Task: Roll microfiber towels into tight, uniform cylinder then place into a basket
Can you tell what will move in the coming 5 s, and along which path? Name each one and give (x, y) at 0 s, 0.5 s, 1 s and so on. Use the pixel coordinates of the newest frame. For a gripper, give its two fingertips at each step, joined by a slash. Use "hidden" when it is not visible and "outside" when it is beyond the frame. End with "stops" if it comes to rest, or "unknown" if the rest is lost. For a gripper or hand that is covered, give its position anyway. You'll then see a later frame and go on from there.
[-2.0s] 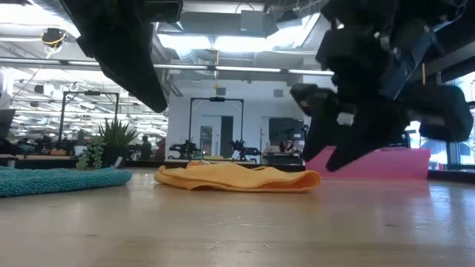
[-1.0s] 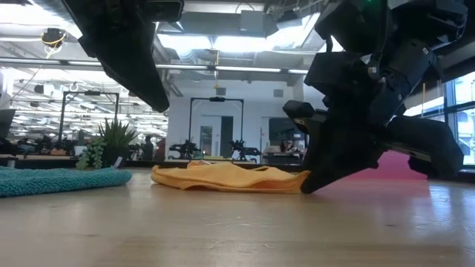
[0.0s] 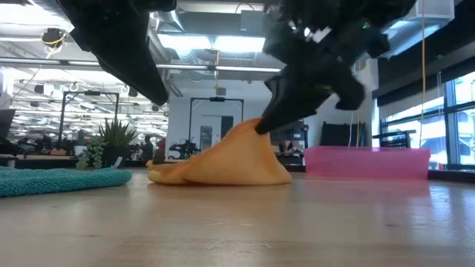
orange microfiber towel: (231, 161) (229, 156) (232, 158) (232, 158) (232, 158) (236, 163) (240, 166) (243, 156) (234, 154) (231, 155) (232, 163)
robot's left gripper: (164, 102)/(165, 100) (165, 101)/(166, 99) (175, 101)/(178, 100) (182, 127)/(186, 128) (185, 142)/(190, 143) (191, 158)/(195, 158) (192, 160)/(195, 160) (189, 166)/(191, 167) (182, 173)/(184, 175) stops
robot's right gripper: (257, 131)/(257, 131) (255, 138)/(255, 138) (256, 140)/(257, 140) (256, 141)/(257, 141) (256, 141)/(257, 141) (260, 146)/(261, 146) (279, 133)/(278, 133) (284, 119)/(283, 119) (271, 125)/(271, 125) (267, 144)/(267, 144) (267, 154)/(268, 154)

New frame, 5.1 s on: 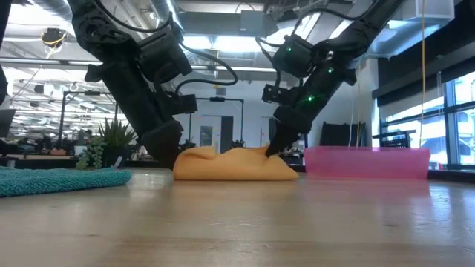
orange microfiber towel: (232, 165) (231, 166) (230, 168) (229, 169) (229, 170) (221, 170) (220, 171) (215, 172) (210, 174) stops
robot's left gripper: (181, 174)/(183, 176) (181, 174)/(183, 176) (185, 149)/(186, 150) (197, 158)/(197, 159) (207, 161)/(207, 162) (218, 157)/(219, 158) (182, 163)/(183, 165) (188, 141)/(189, 142) (172, 127)/(171, 128) (144, 120)/(140, 119) (141, 119)/(135, 119)
robot's right gripper: (267, 156)/(267, 156) (262, 155)/(264, 154) (256, 130)/(258, 130) (261, 149)/(260, 150) (263, 174)/(262, 172) (260, 183)/(259, 181) (260, 183)/(259, 181) (260, 183)/(259, 182) (259, 184)/(258, 186) (264, 147)/(260, 149) (288, 113)/(280, 114)

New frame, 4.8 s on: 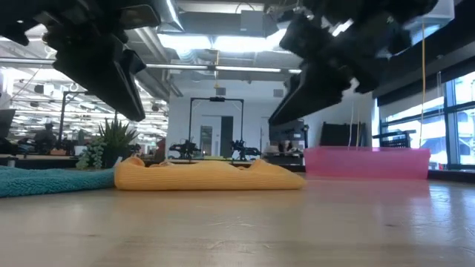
robot's left gripper: (142, 118)/(138, 117) (140, 113)/(135, 112) (161, 97)/(153, 95) (158, 124)/(147, 125) (157, 128)/(146, 129) (150, 141)/(139, 144) (150, 151)/(140, 155) (148, 156)/(140, 159) (139, 196)/(131, 203) (131, 192)/(131, 192) (154, 150)/(154, 150)
robot's right gripper: (278, 120)/(272, 121) (295, 111)/(285, 110) (298, 109)/(287, 107) (300, 147)/(285, 139) (278, 192)/(266, 180) (270, 188)/(270, 188) stops

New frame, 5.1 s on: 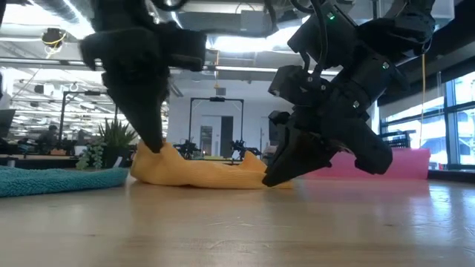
orange microfiber towel: (207, 171) (209, 169) (214, 171) (221, 172) (227, 171) (229, 165) (225, 164) (220, 168) (221, 165) (214, 166) (206, 168)
robot's left gripper: (160, 150)/(160, 150) (171, 152)/(171, 152) (180, 152)/(180, 152) (183, 169)/(183, 169) (182, 176)/(182, 176) (182, 176)/(182, 176) (182, 176)/(182, 176) (182, 176)/(182, 176) (173, 180)/(173, 180) (155, 184)/(155, 184) (150, 186)/(150, 186)
robot's right gripper: (269, 188)/(269, 188) (269, 188)/(269, 188) (269, 188)/(269, 188) (270, 188)/(269, 188) (272, 155)/(272, 155) (264, 147)/(264, 147) (263, 150)/(263, 150) (262, 162)/(262, 162) (264, 142)/(264, 142) (266, 140)/(266, 140) (254, 140)/(254, 140)

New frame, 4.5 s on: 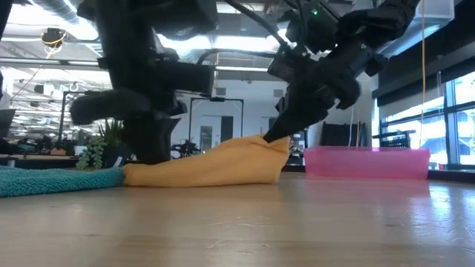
orange microfiber towel: (214, 166) (206, 168) (199, 170) (195, 172) (192, 171) (191, 172) (191, 171) (191, 171) (191, 170) (195, 169) (198, 168)
robot's left gripper: (155, 184)/(155, 184) (150, 186)/(150, 186) (150, 186)/(150, 186) (155, 181)/(155, 181) (148, 167)/(148, 167) (136, 167)/(136, 167) (139, 165)/(138, 168) (141, 135)/(140, 137) (150, 139)/(145, 141) (148, 175)/(144, 181) (139, 193)/(135, 199)
robot's right gripper: (266, 140)/(266, 140) (254, 140)/(254, 140) (248, 160)/(248, 160) (248, 178)/(248, 178) (250, 180)/(250, 180) (251, 181)/(250, 181) (251, 181)/(250, 181) (251, 181)/(251, 181) (251, 181)/(251, 181) (251, 181)/(251, 181) (254, 162)/(253, 162)

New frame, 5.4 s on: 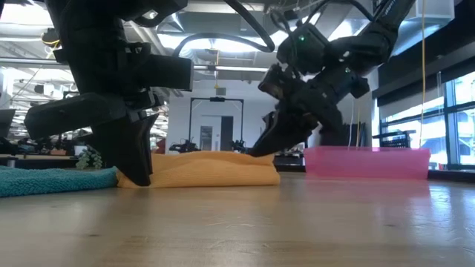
orange microfiber towel: (198, 170) (200, 168) (200, 169) (200, 170) (199, 170) (198, 170) (194, 166) (195, 165) (204, 168) (215, 170) (226, 173)
robot's left gripper: (137, 195)/(135, 197) (137, 196)/(136, 197) (138, 196)/(137, 197) (138, 196)/(138, 197) (139, 196)/(138, 197) (139, 196)/(138, 197) (150, 159)/(150, 160) (163, 153)/(163, 152) (180, 153)/(181, 153) (158, 159)/(158, 159) (156, 184)/(156, 184)
robot's right gripper: (252, 154)/(249, 154) (261, 127)/(250, 125) (267, 158)/(253, 151) (265, 187)/(253, 177) (260, 187)/(249, 177) (253, 188)/(250, 185) (252, 188)/(252, 188) (254, 189)/(253, 189) (256, 192)/(256, 192) (268, 190)/(268, 190) (281, 172)/(281, 172)

